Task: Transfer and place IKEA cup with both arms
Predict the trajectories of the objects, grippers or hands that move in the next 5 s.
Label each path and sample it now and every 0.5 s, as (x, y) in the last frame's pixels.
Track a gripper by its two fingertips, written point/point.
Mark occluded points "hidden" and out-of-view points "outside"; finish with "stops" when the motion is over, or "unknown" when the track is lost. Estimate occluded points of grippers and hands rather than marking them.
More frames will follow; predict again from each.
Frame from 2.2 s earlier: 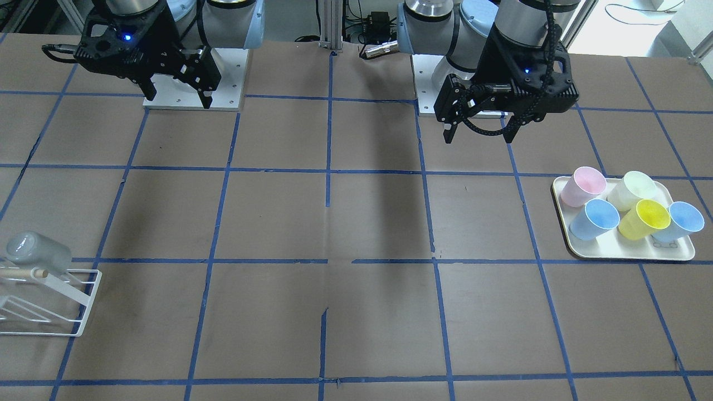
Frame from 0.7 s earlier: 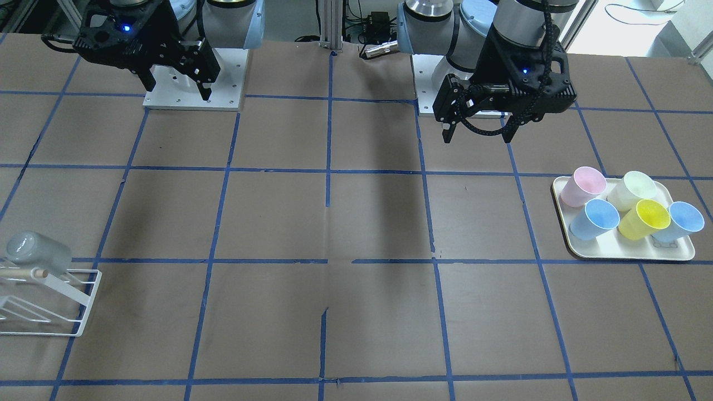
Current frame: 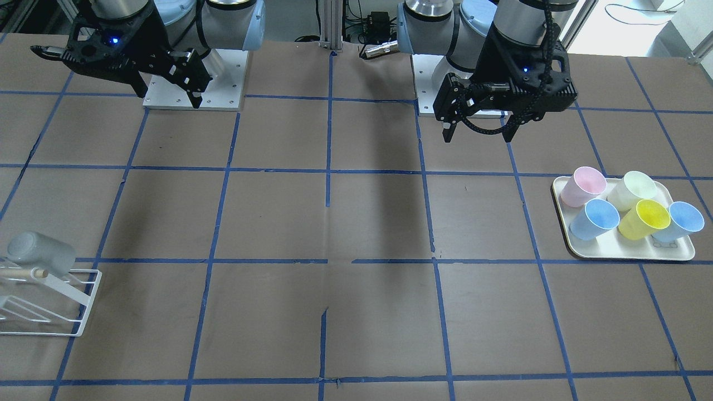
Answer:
pale grey plastic cup: (40, 253) (40, 253) (40, 253) (40, 253) (40, 253) (40, 253) (40, 253) (40, 253) (41, 253) (42, 254) (30, 242)
robot's right gripper: (196, 104)/(147, 94) (188, 112)/(138, 102) (118, 129)/(66, 119) (58, 176)/(4, 170) (48, 215)/outside (47, 228)/outside (47, 239)/outside (50, 244)/(4, 243) (52, 250)/(9, 249) (49, 251)/(12, 249) (37, 249)/(2, 247)

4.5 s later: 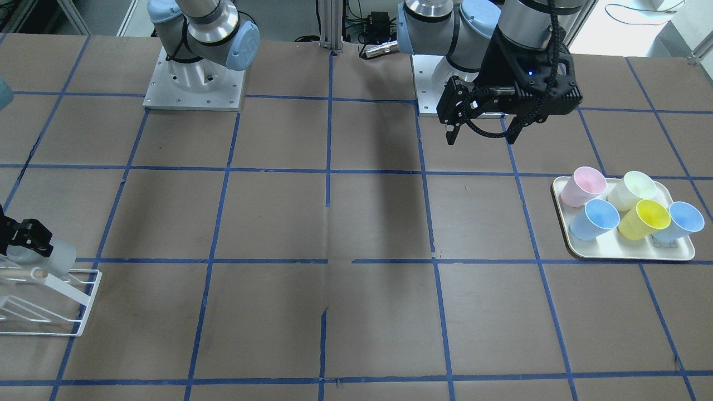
pale grey plastic cup: (42, 254) (29, 241) (22, 228) (88, 204) (154, 180) (217, 159) (267, 146) (292, 132) (316, 119) (329, 111) (329, 111)
robot's left gripper: (506, 141)/(452, 141) (506, 141)/(452, 142) (506, 141)/(452, 141) (499, 142)/(447, 139) (489, 145)/(449, 137) (452, 149)/(430, 131) (424, 150)/(422, 126) (406, 151)/(412, 121) (363, 137)/(361, 106) (364, 127)/(361, 93) (360, 114)/(357, 73)
robot's right gripper: (48, 251)/(12, 249) (36, 248)/outside (11, 218)/outside (19, 175)/outside (122, 164)/(95, 176) (213, 141)/(199, 165) (252, 131)/(251, 158) (291, 111)/(289, 138) (310, 98)/(308, 127) stops

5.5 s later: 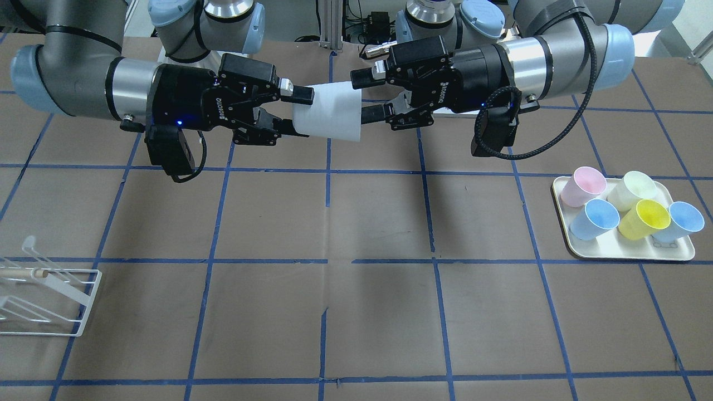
pale grey plastic cup: (329, 111) (329, 111) (330, 109) (331, 107) (377, 137) (423, 167) (496, 187) (581, 191) (642, 188) (672, 182) (683, 180)
robot's left gripper: (353, 113)/(350, 81) (328, 93)/(325, 80) (321, 90)/(318, 79) (320, 83)/(320, 81) (339, 86)/(338, 83) (395, 147)/(393, 146) (470, 182)/(468, 182) (570, 186)/(567, 187) (629, 183)/(627, 183) (668, 164)/(666, 164) (684, 162)/(682, 162)
robot's right gripper: (312, 97)/(310, 126) (312, 97)/(310, 126) (309, 94)/(307, 127) (309, 93)/(307, 126) (296, 96)/(293, 133) (254, 118)/(241, 147) (220, 128)/(189, 137) (199, 119)/(153, 112) (214, 118)/(163, 107) (204, 131)/(153, 121) (189, 132)/(138, 120)

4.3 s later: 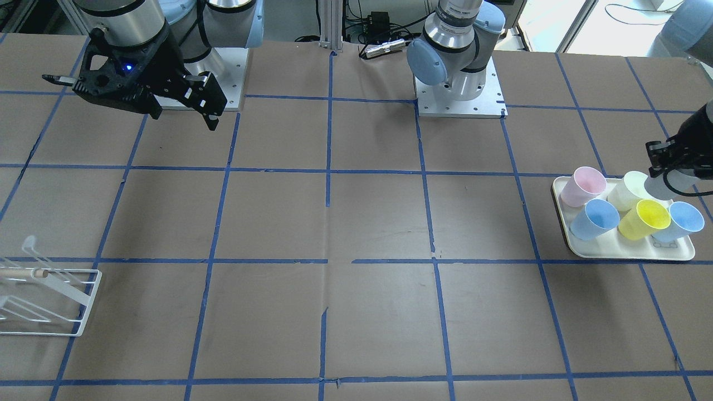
pale grey plastic cup: (667, 184) (678, 181) (688, 178) (687, 180) (676, 184) (674, 186) stops
robot's left gripper: (652, 175)/(650, 175) (683, 160)/(680, 159) (683, 165)/(681, 164) (674, 165)/(673, 164) (663, 175)/(661, 174) (659, 182)/(657, 180) (677, 187)/(654, 168) (700, 174)/(663, 152) (696, 154)/(652, 136) (660, 132)/(611, 118) (599, 127)/(548, 121)
robot's right gripper: (212, 125)/(161, 115) (193, 134)/(142, 122) (188, 130)/(137, 118) (184, 122)/(133, 110) (177, 120)/(124, 107) (182, 116)/(129, 104) (195, 106)/(144, 96) stops

